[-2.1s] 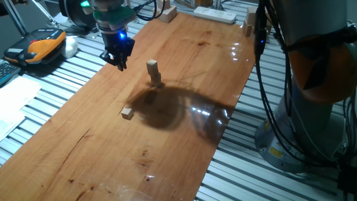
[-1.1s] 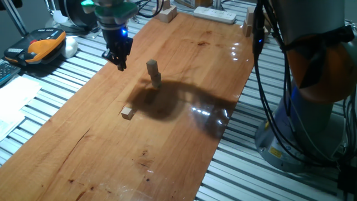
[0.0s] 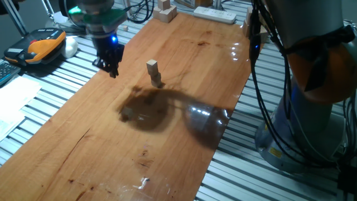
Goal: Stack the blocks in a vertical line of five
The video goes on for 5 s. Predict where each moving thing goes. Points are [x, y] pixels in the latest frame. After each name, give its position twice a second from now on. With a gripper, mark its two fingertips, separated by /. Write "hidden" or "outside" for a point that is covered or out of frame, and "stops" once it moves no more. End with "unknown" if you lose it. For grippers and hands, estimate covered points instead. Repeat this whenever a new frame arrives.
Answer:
gripper: [114, 77]/[114, 77] [110, 83]/[110, 83] [110, 92]/[110, 92] [116, 99]/[116, 99] [121, 103]/[121, 103] [123, 105]/[123, 105] [124, 106]/[124, 106] [123, 108]/[125, 106] [123, 109]/[125, 106] [122, 112]/[126, 106] [121, 114]/[128, 104]

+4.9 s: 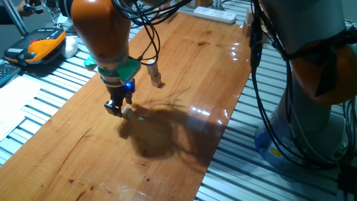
small wooden block: [127, 113] [127, 113] [127, 113] [127, 113] [127, 113] [127, 113] [127, 113] [128, 113] [128, 113] [128, 109] [127, 102]
gripper: [120, 114]/[128, 104] [122, 114]/[129, 105] [122, 115]/[129, 106] [123, 116]/[130, 107] [124, 115]/[129, 109] [125, 115]/[129, 109] [125, 115]/[129, 109] [126, 114]/[129, 110] [126, 113]/[128, 111] [126, 109]/[128, 106] [125, 103]/[127, 101]

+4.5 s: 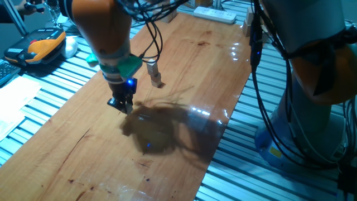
small wooden block: [128, 109] [127, 102] [127, 96] [128, 87] [128, 77] [130, 74] [133, 68] [137, 66] [139, 65] [141, 64] [144, 65]
gripper: [126, 109]/[128, 106] [125, 103]/[127, 101] [125, 95]/[128, 93] [126, 86]/[129, 83] [126, 75]/[128, 73] [129, 72]/[131, 70] [132, 67]/[134, 65] [136, 66]/[138, 63] [138, 64]/[139, 62] [139, 63]/[141, 61] [143, 64]/[145, 62]

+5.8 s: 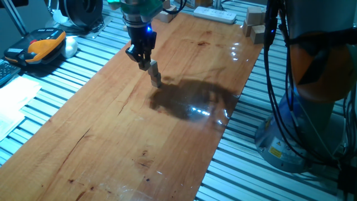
small wooden block: [144, 65] [145, 65] [146, 65] [150, 61] [152, 58] stops
gripper: [144, 65]/[146, 63] [144, 65]/[146, 63] [144, 65]/[147, 63] [149, 61]/[151, 60] [151, 58]/[153, 56] stops

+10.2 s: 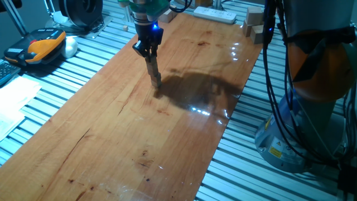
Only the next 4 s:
gripper: [150, 59]/[152, 57] [150, 59]/[152, 57] [149, 60]/[154, 56] [148, 58]/[153, 54] [146, 55]/[151, 50] [145, 53]/[146, 52] [143, 53]/[143, 53] [141, 56]/[141, 56] [140, 57]/[140, 57]

